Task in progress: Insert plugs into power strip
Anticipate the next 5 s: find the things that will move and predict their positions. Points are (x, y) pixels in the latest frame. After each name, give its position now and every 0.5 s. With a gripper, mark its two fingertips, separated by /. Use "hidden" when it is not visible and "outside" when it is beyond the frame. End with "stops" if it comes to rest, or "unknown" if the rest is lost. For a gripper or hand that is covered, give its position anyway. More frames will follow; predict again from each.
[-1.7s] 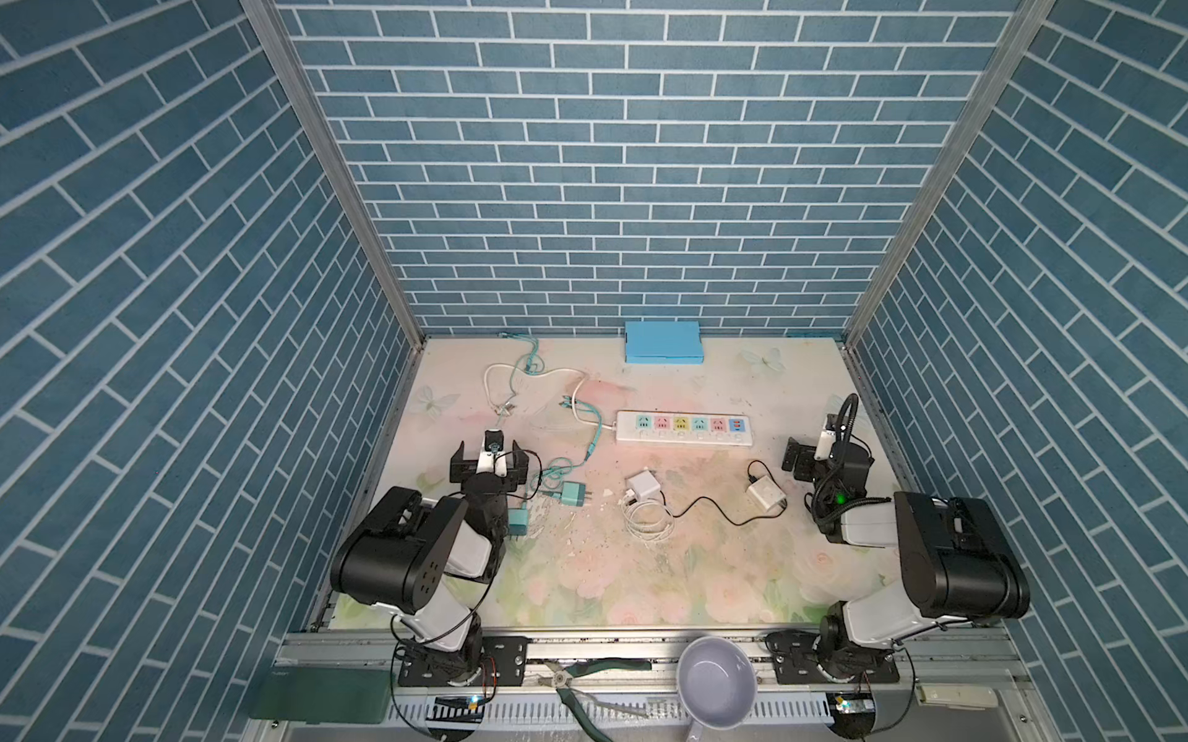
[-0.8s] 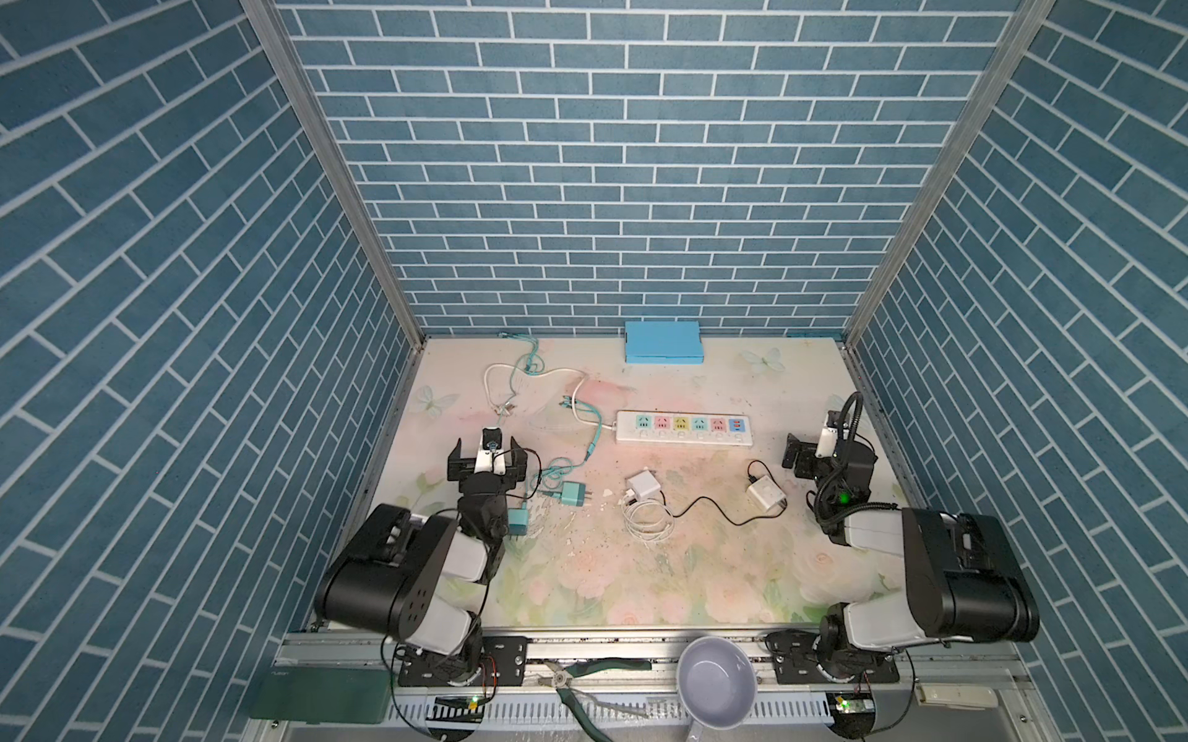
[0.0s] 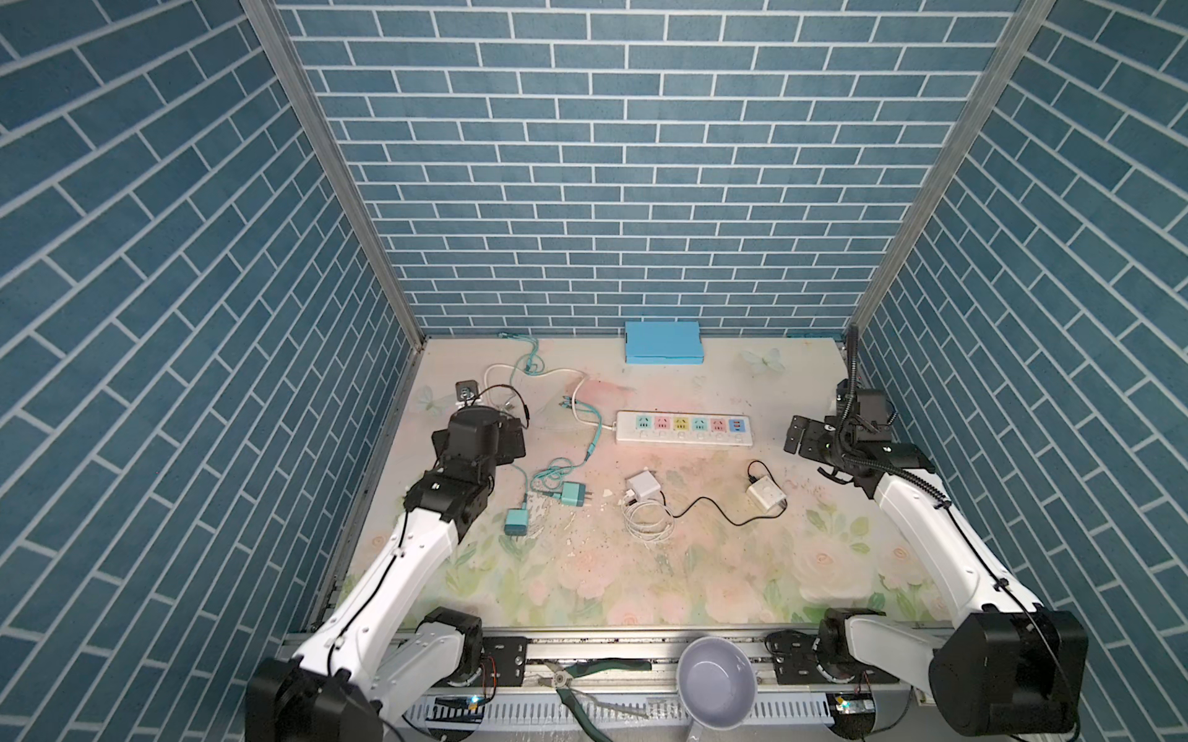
left gripper: (442, 441)/(514, 441) (470, 453)/(529, 451) (497, 465)/(543, 460) (521, 475)/(556, 468) (527, 478)/(562, 472) (559, 481)/(590, 482) (609, 486)/(634, 497) (629, 487)/(651, 501) (629, 485)/(651, 497) (631, 480)/(653, 492) (637, 464)/(657, 472)
right gripper: (789, 432)/(835, 441) (775, 453)/(824, 456) (761, 473)/(813, 471) (749, 490)/(803, 482) (746, 490)/(800, 482) (744, 488)/(798, 481) (743, 485)/(798, 478) (745, 483)/(801, 476) (748, 481)/(804, 475) (748, 481)/(804, 477) (736, 467)/(779, 472)

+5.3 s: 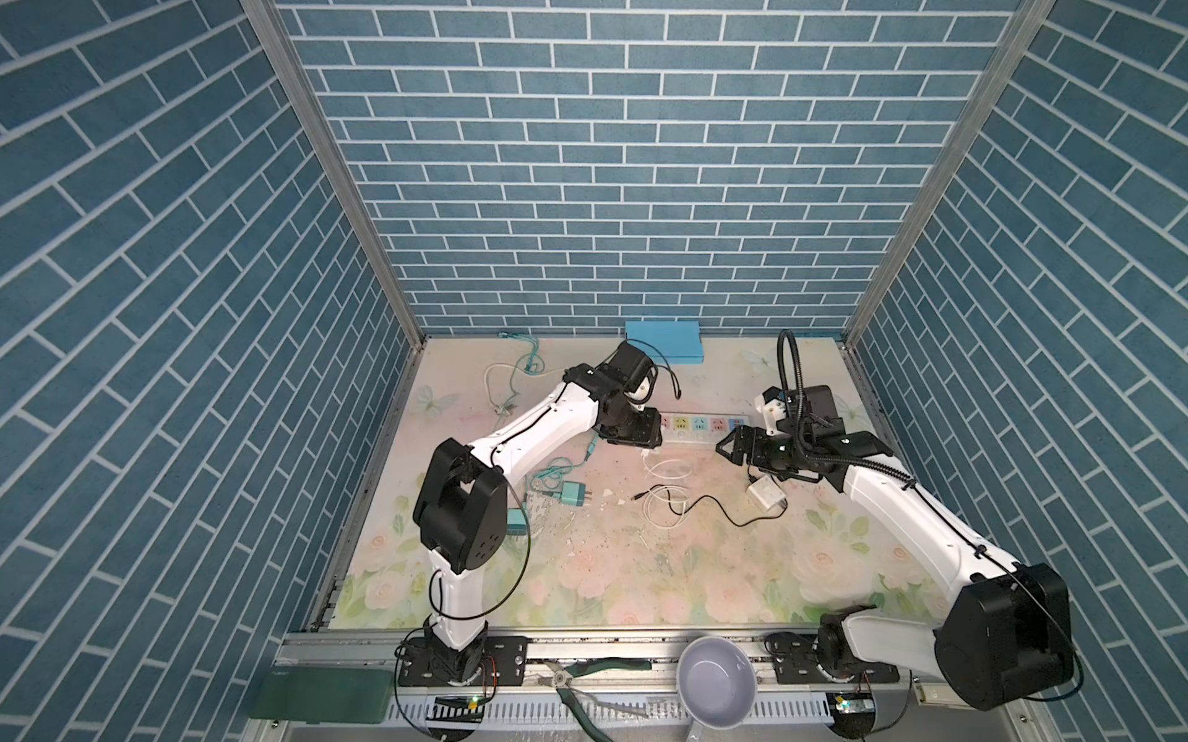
white charger with white cable: (650, 445) (676, 430) (674, 428) (672, 425) (675, 419) (676, 416) (676, 413) (676, 409) (679, 402) stops
left gripper: (642, 443)/(659, 445) (668, 432)/(685, 419) (667, 431)/(682, 416) (665, 429)/(680, 412) (668, 423)/(684, 406) (668, 420)/(683, 403) (666, 417)/(683, 401) (666, 416)/(681, 401) (666, 411)/(683, 396) (668, 408)/(685, 393) (651, 403)/(676, 378)
right gripper: (718, 447)/(742, 464) (694, 434)/(713, 464) (688, 432)/(706, 463) (682, 429)/(699, 462) (671, 423)/(688, 457) (679, 423)/(697, 459) (670, 426)/(685, 459) (667, 417)/(680, 451) (669, 410)/(681, 441) (672, 403)/(683, 436) (679, 404)/(692, 401)

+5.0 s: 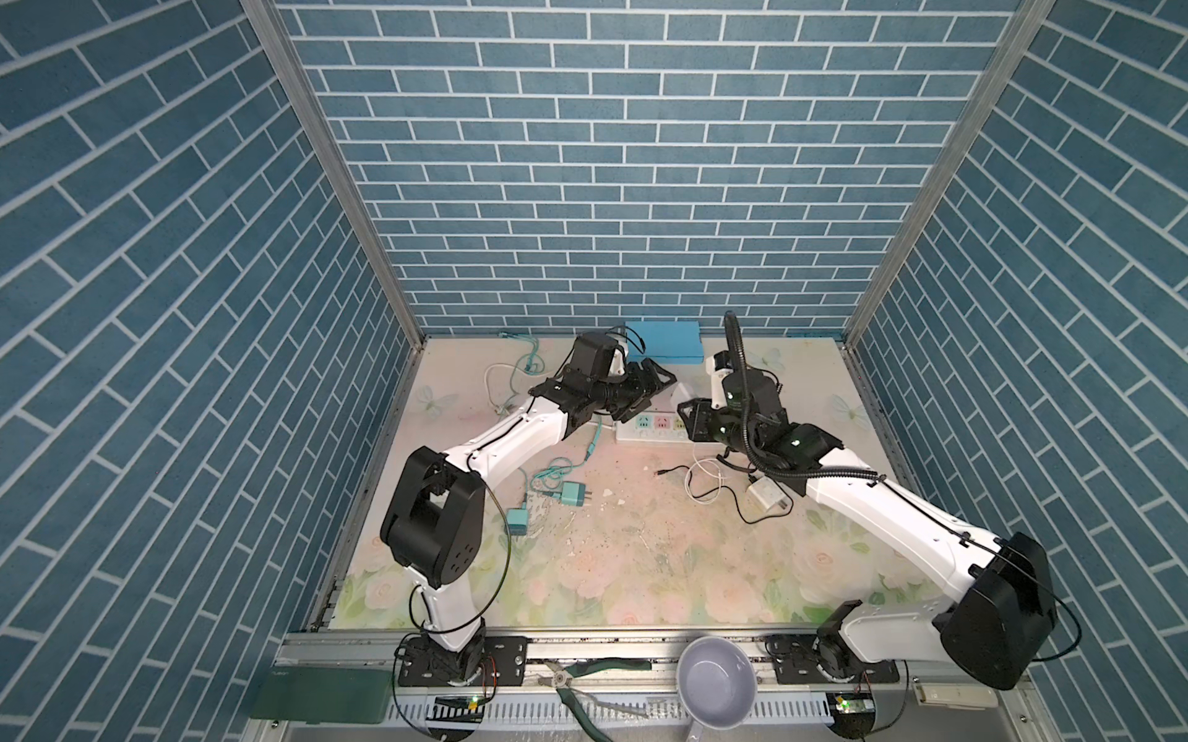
white charger with white cable: (683, 397) (705, 423) (705, 421) (714, 416) (712, 415) (708, 413) stops
left gripper: (651, 403)/(676, 378) (600, 393)/(622, 378) (583, 409)/(602, 394) (578, 411)/(596, 396) stops
right gripper: (679, 404)/(692, 401) (696, 419)/(715, 425) (696, 418)/(715, 420) (704, 411)/(725, 413) (703, 411)/(724, 411) (699, 409)/(719, 409) stops

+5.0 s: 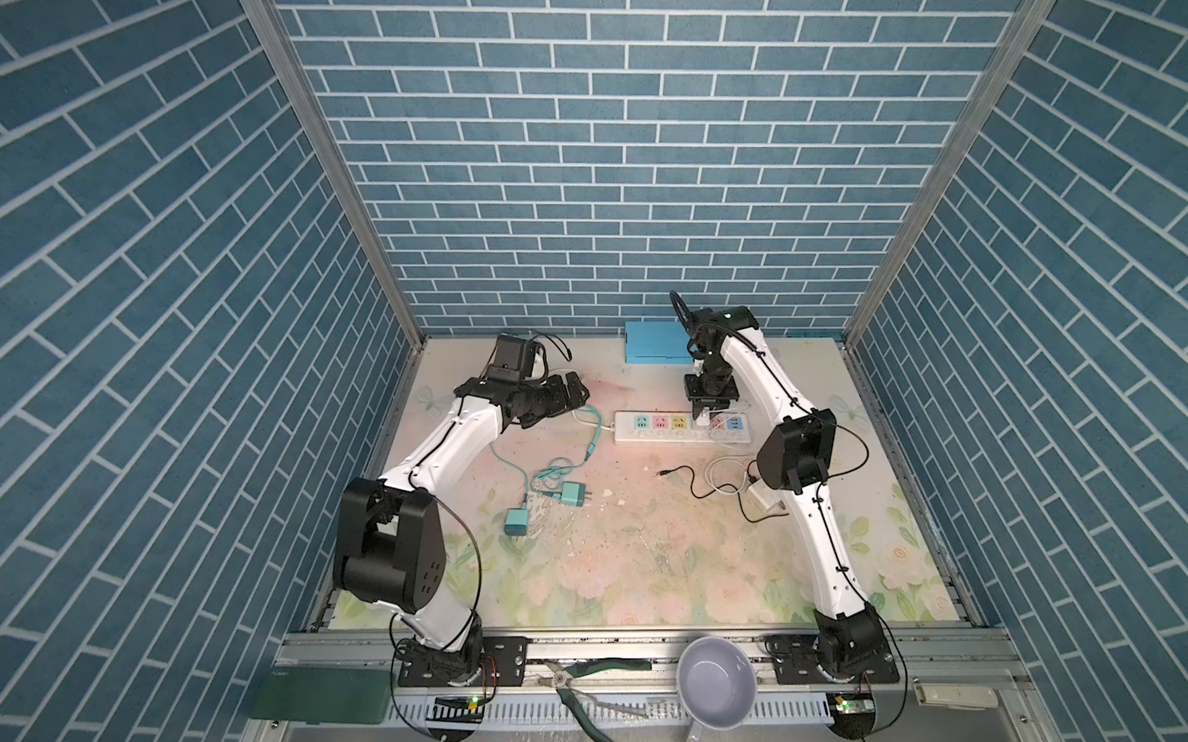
left gripper: (570, 408)/(588, 393) (568, 408)/(587, 392) (565, 408)/(585, 392) (566, 412)/(587, 395) (575, 420)/(599, 406) (615, 429)/(639, 418) (678, 454)/(703, 454) (737, 482)/(761, 492) (741, 494)/(764, 506) (725, 498)/(747, 511) (701, 496)/(722, 507)
right gripper: (692, 414)/(713, 412) (692, 412)/(713, 411) (691, 411)/(713, 410) (690, 416)/(722, 418) (709, 393)/(749, 395) (743, 437)/(786, 443) (784, 469)/(824, 487) (806, 461)/(835, 486) (793, 467)/(817, 493) (769, 472)/(792, 498) (738, 468)/(761, 496)

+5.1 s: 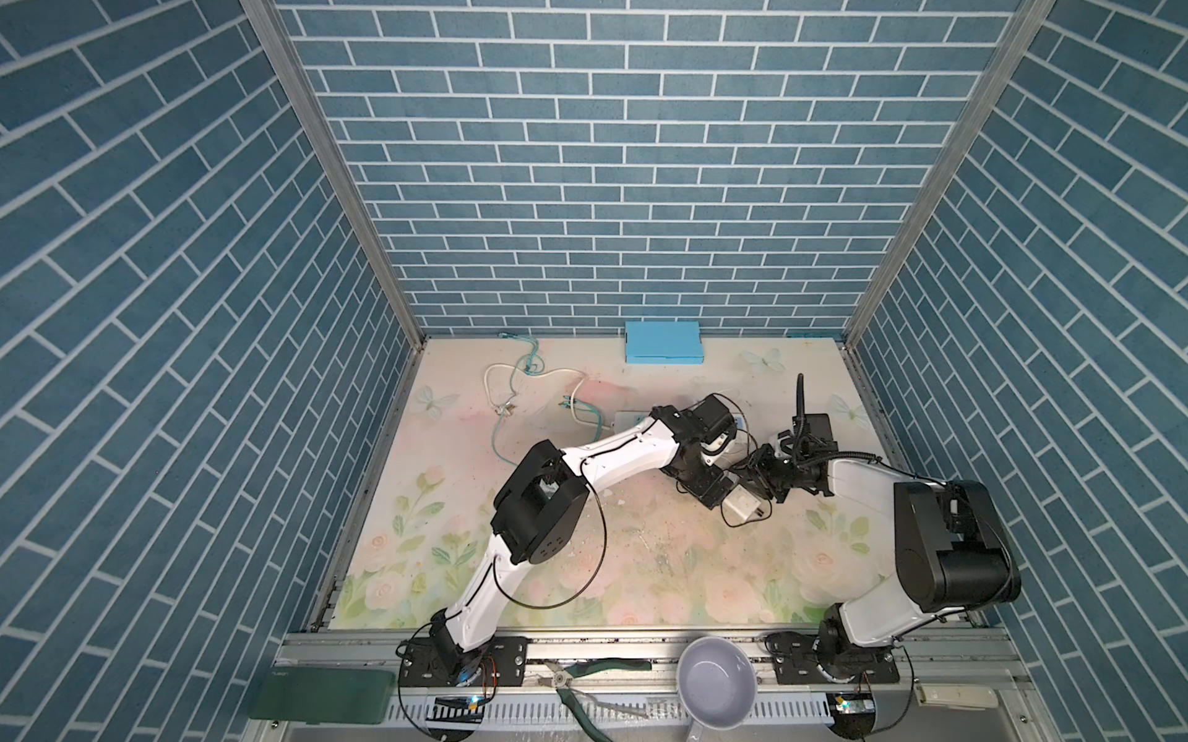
white charger with black cable: (742, 501) (742, 503) (728, 510) (715, 508) (713, 510) (702, 521) (698, 525) (698, 525) (698, 525) (698, 525) hidden
left gripper: (696, 495)/(716, 506) (705, 488)/(726, 497) (700, 493)/(722, 503) (685, 497)/(707, 506) (685, 506)/(712, 513) (672, 511)/(704, 517) (673, 518)/(701, 525) (677, 534)/(704, 534) (674, 531)/(699, 541) (675, 529)/(699, 540) (683, 523)/(705, 535)
right gripper: (731, 467)/(755, 495) (754, 475)/(778, 499) (731, 490)/(755, 514) (728, 482)/(752, 506) (725, 490)/(747, 511) (711, 491)/(732, 513) (728, 489)/(753, 510) (765, 486)/(793, 510) stops

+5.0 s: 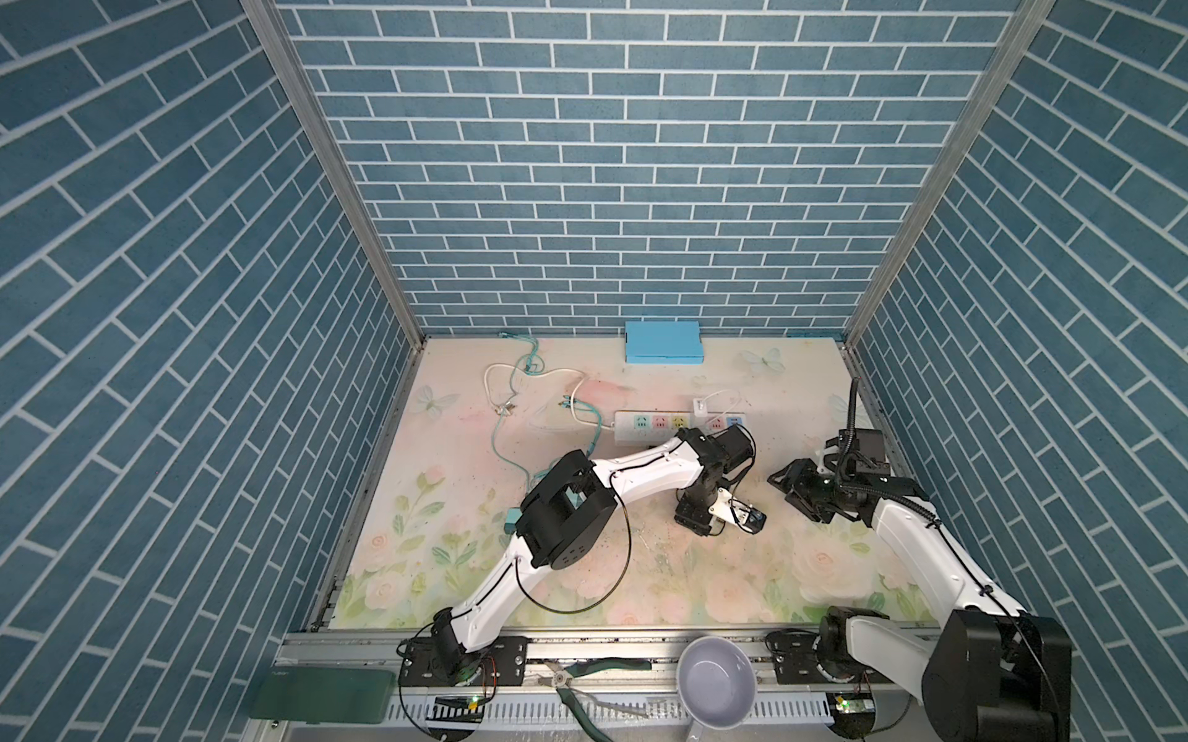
white charger with black cable: hidden hidden (707, 467) (690, 472) (682, 475) (679, 482) (677, 482) (679, 482) (680, 482) (681, 481) (692, 480)
left gripper: (683, 523)/(705, 534) (696, 500)/(718, 509) (700, 462)/(721, 470) (678, 465)/(705, 474) (669, 471)/(699, 478) (664, 476)/(697, 482) (662, 473)/(693, 480) (665, 471)/(696, 478) (665, 470)/(696, 477) (665, 471)/(698, 477) (642, 458)/(691, 462)
right gripper: (769, 479)/(793, 503) (765, 482)/(791, 505) (759, 478)/(785, 500) (710, 482)/(733, 503) (669, 488)/(694, 489) (665, 488)/(698, 492) (660, 481)/(692, 485) (663, 476)/(693, 482) (664, 475)/(691, 480) (668, 473)/(691, 477) (679, 471)/(698, 477)

